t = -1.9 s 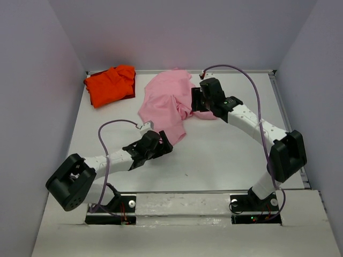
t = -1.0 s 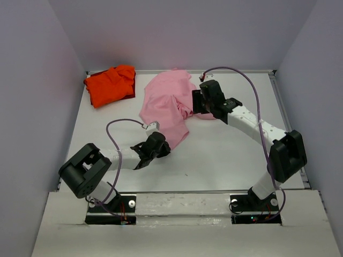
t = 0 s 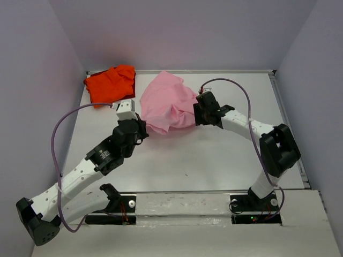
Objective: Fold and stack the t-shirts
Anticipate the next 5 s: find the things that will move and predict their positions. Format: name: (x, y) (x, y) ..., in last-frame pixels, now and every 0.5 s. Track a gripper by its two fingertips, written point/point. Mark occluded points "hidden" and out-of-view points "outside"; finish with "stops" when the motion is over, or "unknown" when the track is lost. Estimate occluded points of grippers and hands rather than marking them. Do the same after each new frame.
pink t-shirt: (168, 105) (165, 106) (163, 108) (160, 109) (164, 109) (175, 109) (167, 114) (167, 114) stops
left gripper: (146, 125)/(145, 127) (140, 126)/(139, 127) (134, 126)/(133, 127) (129, 126)/(128, 127) (126, 123)/(125, 125) stops
right gripper: (196, 125)/(204, 124) (196, 123)/(203, 122) (197, 121)/(201, 120) (197, 118)/(200, 118) (201, 91)/(203, 92) (208, 80)/(210, 81) (193, 101)/(197, 102) (196, 112)/(201, 112) (198, 123)/(206, 121) (202, 127)/(208, 126) (206, 128)/(209, 128)

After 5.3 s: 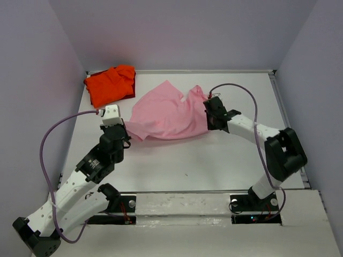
pink t-shirt: (170, 115) (180, 121) (189, 129) (192, 131) (184, 118) (176, 104) (176, 114) (179, 123) (181, 131) (178, 121) (175, 109)
left gripper: (124, 122)/(123, 124) (108, 113)/(108, 114) (90, 102)/(92, 104) (102, 79)/(104, 81) (102, 92)/(104, 94) (101, 106)/(103, 108) (114, 102)/(116, 104) (131, 90)/(133, 92) (147, 86)/(148, 88) (144, 78)/(145, 80) (137, 65)/(138, 66)
right gripper: (208, 129)/(210, 130) (240, 116)/(242, 117) (274, 104)/(275, 106) (265, 72)/(266, 74) (267, 86)/(268, 88) (268, 99)/(269, 101) (258, 102)/(260, 103) (242, 94)/(243, 95) (225, 91)/(227, 92) (224, 85)/(226, 86) (230, 76)/(231, 77)

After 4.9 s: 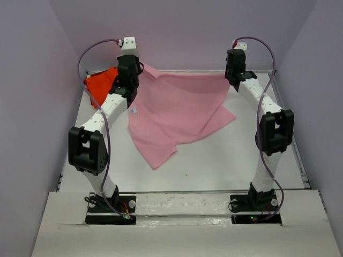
pink t-shirt: (175, 110) (180, 107) (191, 110) (190, 121) (184, 130) (183, 125) (183, 128) (184, 131) stops
left gripper: (138, 64)/(139, 66) (121, 75)/(123, 77) (111, 63)/(113, 65) (134, 49)/(135, 51) (144, 82)/(145, 84) (143, 78)/(144, 79) (143, 85)/(143, 87) (144, 97)/(143, 99) (144, 110)/(143, 112) (145, 113)/(140, 117) (147, 101)/(140, 109)
right gripper: (226, 76)/(228, 77) (258, 81)/(259, 83) (284, 73)/(285, 75) (249, 67)/(251, 69) (222, 90)/(224, 90) (223, 89)/(225, 90) (226, 97)/(228, 98) (228, 105)/(230, 106) (230, 112)/(232, 113) (228, 115)/(234, 117) (221, 114)/(232, 116)

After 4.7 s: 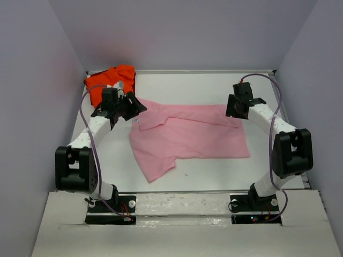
pink t-shirt: (184, 133) (184, 133) (184, 133) (184, 133) (184, 133) (184, 133) (184, 133) (183, 133) (182, 129) (185, 126) (185, 126)
left gripper: (147, 109)/(138, 115) (147, 95)/(142, 105) (142, 93)/(139, 105) stops
right gripper: (226, 116)/(236, 118) (217, 112)/(229, 115) (210, 106)/(220, 109) (208, 105)/(218, 107) (209, 103)/(219, 105) (211, 99)/(222, 101) (196, 101)/(207, 102) (187, 108)/(196, 108) (184, 104)/(193, 104) (195, 96)/(204, 96) (198, 88)/(208, 89)

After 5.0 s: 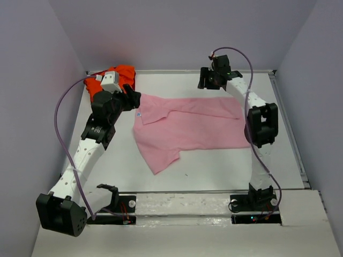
left gripper: (141, 94)/(138, 107) (158, 131)/(152, 140) (162, 154)/(156, 163) (165, 162)/(159, 171) (168, 163)/(161, 172) (170, 165)/(162, 173) (163, 163)/(159, 168) (154, 160)/(153, 162) (153, 157)/(152, 159) (151, 155)/(150, 156) (153, 154)/(152, 156)
right gripper: (198, 88)/(208, 89) (218, 124)/(227, 128) (229, 135)/(237, 139) (230, 136)/(239, 141) (229, 137)/(239, 141) (229, 137)/(240, 141) (230, 139)/(249, 144) (231, 140)/(250, 145) (232, 143)/(250, 149) (234, 141)/(252, 147) (235, 141)/(251, 146)

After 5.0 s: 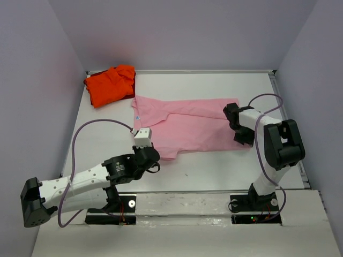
pink t-shirt: (186, 127) (187, 127) (187, 126) (187, 126) (186, 123) (185, 120) (185, 121) (185, 119) stops
left gripper: (153, 154)/(152, 156) (153, 150)/(152, 152) (151, 144)/(150, 146) (150, 140)/(149, 142) (146, 132)/(145, 134) (145, 120)/(144, 122) (151, 119)/(150, 121) (151, 117)/(150, 118) (157, 116)/(156, 118) (159, 114)/(156, 115) (155, 109)/(146, 108)
right gripper: (235, 141)/(251, 146) (236, 143)/(250, 148) (241, 148)/(244, 149) (238, 141)/(240, 142) (236, 134)/(238, 135) (235, 127)/(236, 129) (230, 119)/(232, 120) (229, 112)/(230, 114) (226, 112)/(227, 113) (223, 110)/(227, 111) (223, 105)/(233, 107)

